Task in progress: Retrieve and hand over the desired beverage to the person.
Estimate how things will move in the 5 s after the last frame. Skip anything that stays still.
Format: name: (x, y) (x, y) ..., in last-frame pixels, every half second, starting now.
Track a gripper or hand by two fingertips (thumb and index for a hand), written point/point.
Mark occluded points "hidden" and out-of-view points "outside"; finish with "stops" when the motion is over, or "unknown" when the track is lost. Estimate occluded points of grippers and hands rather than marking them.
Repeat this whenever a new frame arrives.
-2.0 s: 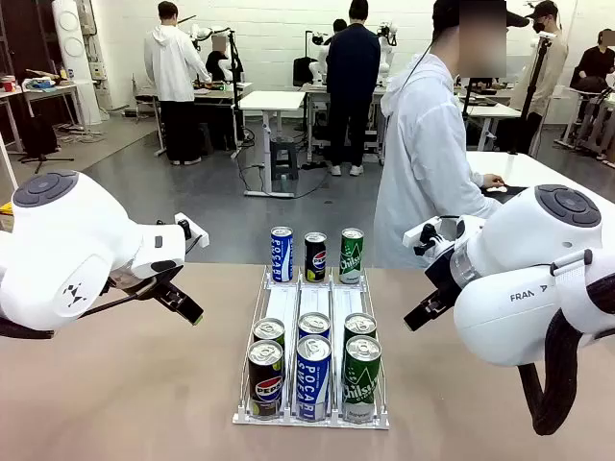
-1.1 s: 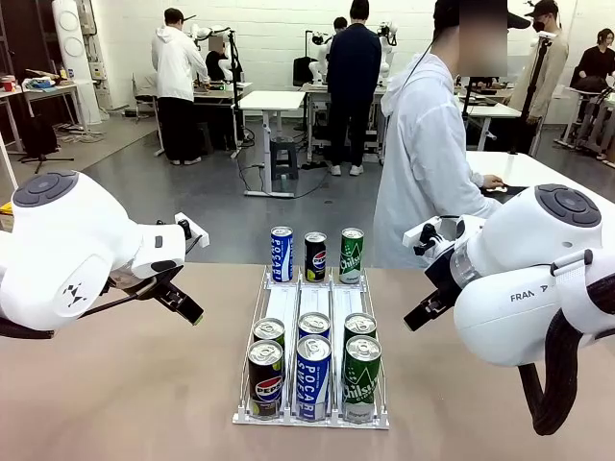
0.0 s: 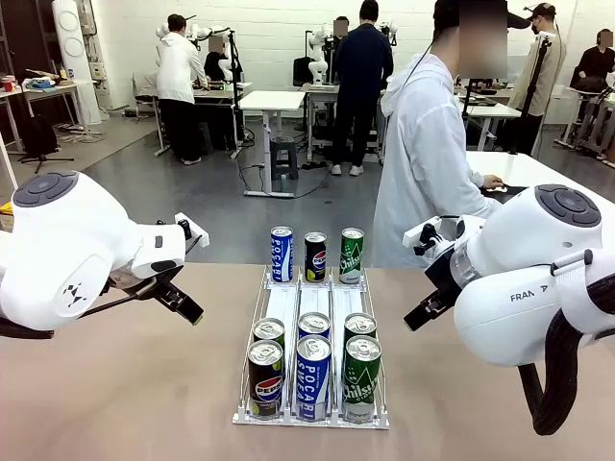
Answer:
black serving tray: (528, 207) hidden (528, 207) (504, 206) (488, 204) (474, 203) (458, 202) (399, 197) (343, 189) (320, 190) (314, 193)
hand on the left: outside outside (562, 227)/(548, 232) (531, 225)/(518, 230) (504, 223)/(490, 226) (465, 218)/(452, 218) (417, 210)/(406, 209) (344, 196)/(336, 198) (282, 176)/(278, 185) (258, 168)/(256, 182) (244, 171)/(242, 186)
hand on the right: (494, 185)/(504, 184) outside (491, 184)/(503, 183) (477, 182)/(488, 181) (476, 180)/(488, 180) (482, 183)/(494, 185) (487, 189)/(499, 192) (442, 187)/(449, 194) (404, 180)/(407, 194) (392, 178)/(395, 196) (389, 180)/(391, 198)
robot's left gripper: (198, 320)/(168, 298) (170, 241)/(137, 216) (157, 189)/(120, 162) (155, 200)/(125, 178) (34, 155)/(40, 163) outside stops
robot's right gripper: (442, 305)/(409, 327) (473, 229)/(435, 258) (545, 155)/(496, 188) (533, 175)/(490, 199) (592, 199)/(579, 193) outside outside stops

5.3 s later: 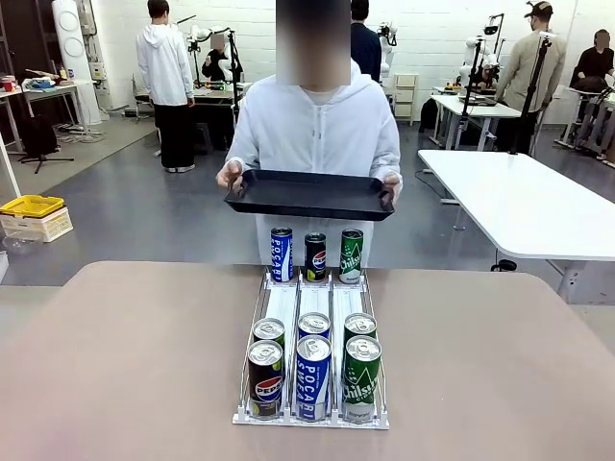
blue Pocari Sweat can: (282, 255) (282, 255) (282, 255) (282, 255) (282, 253) (282, 248) (282, 243) (282, 210) (282, 158) (283, 165) (282, 217)
black serving tray: (310, 195) (306, 201) (305, 196) (317, 194) (323, 193) (322, 194) (321, 195) (320, 196) (321, 197) stops
hand on the left: (235, 173)/(234, 189) (227, 181)/(226, 198) (228, 177)/(228, 193) (243, 179)/(242, 191) (259, 186)/(253, 196) (273, 202)/(261, 210) (288, 218)/(270, 225) (295, 193)/(272, 197) (297, 139)/(271, 141) (298, 146)/(273, 148) (296, 198)/(272, 203)

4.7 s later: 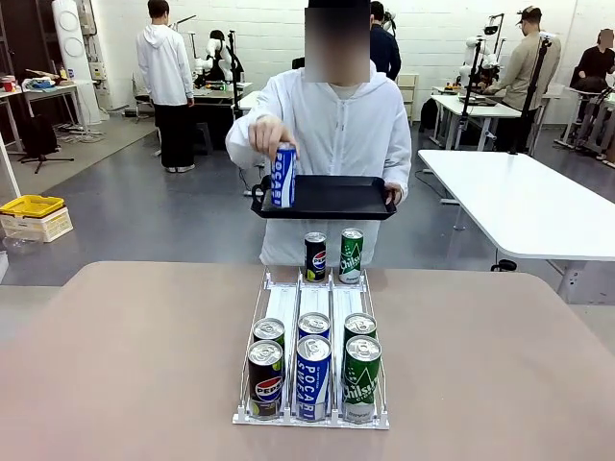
blue Pocari Sweat can: (283, 176) (282, 244) (282, 252) stops
black serving tray: (324, 197) (327, 199) (326, 199) (318, 202) (310, 202) (310, 202) (313, 197) (322, 193) stops
hand on the left: (298, 157)/(273, 159) (294, 226)/(272, 231) (284, 209)/(263, 220) (257, 197)/(251, 210) (239, 194)/(242, 206) (237, 195)/(241, 206) (239, 190)/(243, 201) outside outside outside outside
hand on the right: (386, 187)/(389, 202) (388, 188)/(391, 204) (387, 188)/(390, 204) (380, 190)/(383, 205) (373, 191)/(376, 206) (372, 191)/(375, 207) (377, 187)/(379, 202) (384, 184)/(387, 198) stops
robot's left gripper: outside outside outside outside outside outside (191, 197)/(148, 205) (277, 281)/(219, 282) (287, 279)/(230, 281) (285, 280)/(228, 281) (306, 298)/(247, 297)

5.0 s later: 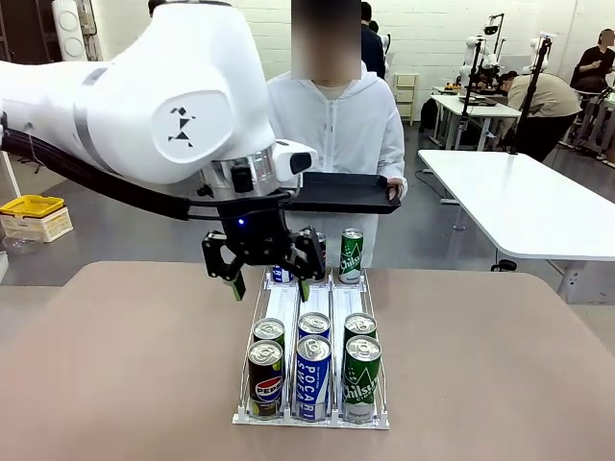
robot's left gripper: (306, 298)/(247, 297) (328, 329)/(268, 326) (347, 344)/(287, 346) (345, 351)/(286, 350) (343, 341)/(285, 336) (339, 349)/(282, 343) (338, 355)/(282, 348) (338, 355)/(282, 349) (327, 357)/(294, 354) stops

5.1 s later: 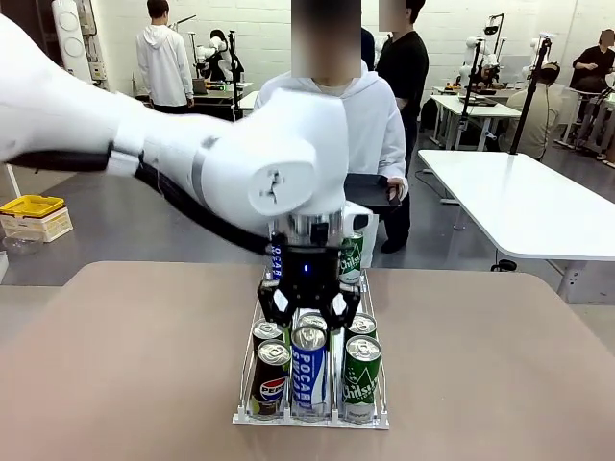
blue Pocari Sweat can: (308, 369) (295, 277) (295, 209) (299, 205) (300, 206) (300, 206) (300, 206) (300, 207) (291, 204) (275, 196) (272, 191)
blue Pocari Sweat can: (312, 352) (315, 376) (310, 378) stops
black serving tray: (327, 193) (326, 192) (323, 189) (322, 188) (321, 205) (317, 228) (313, 238) (311, 241) (312, 239) (314, 237) (317, 233)
hand on the left: outside (259, 180)/(257, 189) (260, 177)/(255, 187) (252, 169)/(250, 185) (236, 183)/(238, 204) (222, 198)/(225, 228) (216, 203)/(218, 239) (214, 205)/(216, 242) (218, 203)/(219, 240) (221, 202)/(223, 237) (224, 202)/(226, 231)
hand on the right: (388, 182)/(391, 198) (388, 181)/(391, 197) (389, 178)/(392, 193) (397, 171)/(397, 193) (405, 181)/(406, 212) (404, 199)/(409, 236) (402, 208)/(407, 246) (402, 209)/(406, 248) (406, 206)/(407, 247) (411, 204)/(410, 246) (415, 201)/(413, 242)
robot's left gripper: (328, 349)/(293, 345) (316, 243)/(276, 241) (313, 180)/(278, 180) (316, 177)/(283, 178) (316, 178)/(283, 179) (316, 178)/(283, 179) (316, 178)/(283, 179) (316, 178)/(283, 179) (310, 183)/(277, 183) (287, 167)/(257, 165) (287, 169)/(259, 168)

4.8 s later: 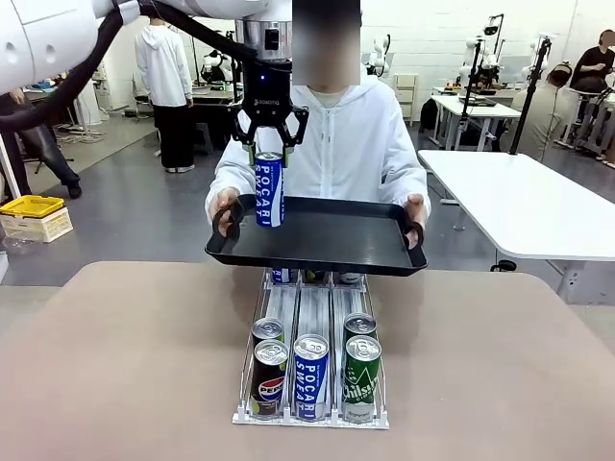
blue Pocari Sweat can: (269, 190) (276, 192) (281, 205) (282, 207) (283, 201) (286, 181) (292, 164) (289, 161) (286, 176) (285, 184) (285, 186)
black serving tray: (316, 234) (318, 230) (319, 231) (320, 231) (320, 226) (321, 202) (324, 185) (318, 182) (313, 194) (312, 201) (312, 203)
hand on the left: (223, 202)/(225, 233) (225, 202)/(227, 229) (227, 207)/(229, 231) (229, 207)/(230, 231) (230, 202)/(232, 226) (235, 184)/(238, 203) (244, 169)/(246, 186) (243, 167)/(247, 181) (243, 181)/(246, 193) (243, 188)/(245, 202) (248, 194)/(245, 204)
hand on the right: (414, 203)/(412, 244) (417, 199)/(414, 240) (416, 198)/(414, 240) (408, 197)/(414, 240) (403, 193)/(413, 234) (408, 183)/(409, 210) (401, 171)/(404, 192) (388, 172)/(393, 191) (379, 185)/(384, 203) (377, 192)/(382, 209) (376, 193)/(382, 210)
robot's left gripper: (285, 167)/(257, 165) (292, 170)/(264, 168) (301, 183)/(273, 181) (299, 185)/(268, 182) (305, 175)/(259, 171) (297, 159)/(251, 155) (246, 136)/(204, 139) (193, 187)/(153, 190) (193, 189)/(152, 193) (193, 189)/(153, 193) (115, 167)/(89, 170)

